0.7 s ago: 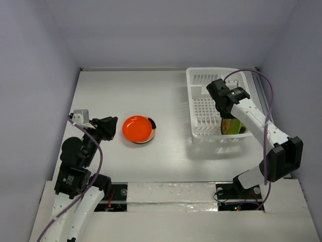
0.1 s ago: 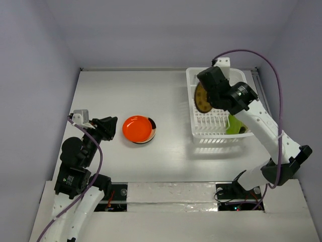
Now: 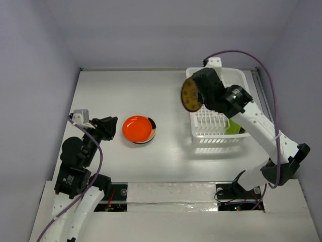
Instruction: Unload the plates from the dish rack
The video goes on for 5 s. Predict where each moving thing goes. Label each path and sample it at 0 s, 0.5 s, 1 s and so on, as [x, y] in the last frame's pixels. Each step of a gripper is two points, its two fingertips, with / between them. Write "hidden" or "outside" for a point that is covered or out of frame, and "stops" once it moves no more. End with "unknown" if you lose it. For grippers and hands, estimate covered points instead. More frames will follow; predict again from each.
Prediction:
yellow patterned plate: [192, 94] [169, 108] [145, 123] [141, 128] stops
green plate: [234, 123] [234, 123] [234, 123] [234, 123] [234, 123] [234, 123] [234, 122] [234, 121] [232, 118] [222, 109] [186, 104]
right gripper: [199, 99]/[202, 98] [177, 110]/[180, 110] [155, 122]/[157, 123] [149, 126]/[154, 128] [175, 120]/[182, 123] [226, 107]/[233, 112] [232, 110]/[239, 115] [231, 114]/[240, 117] [229, 115]/[237, 116] [220, 107]/[225, 107] [192, 105]/[194, 105]

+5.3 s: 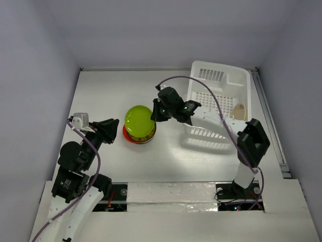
green plate: [140, 121] [138, 125] [137, 128] stops
cream plate with dark patch: [238, 117] [238, 117] [238, 117] [238, 117] [238, 117] [240, 116] [233, 109] [201, 90] [153, 113] [137, 127] [137, 129]
right gripper: [151, 118]/[154, 120] [183, 114]/[186, 117] [222, 106]/[227, 112] [237, 106]/[245, 111] [235, 111]/[246, 115] [237, 112]/[245, 114] [231, 108]/[236, 109] [213, 94]/[215, 99] [166, 111]/[169, 114] [149, 123]/[154, 125] [165, 119]/[176, 120]

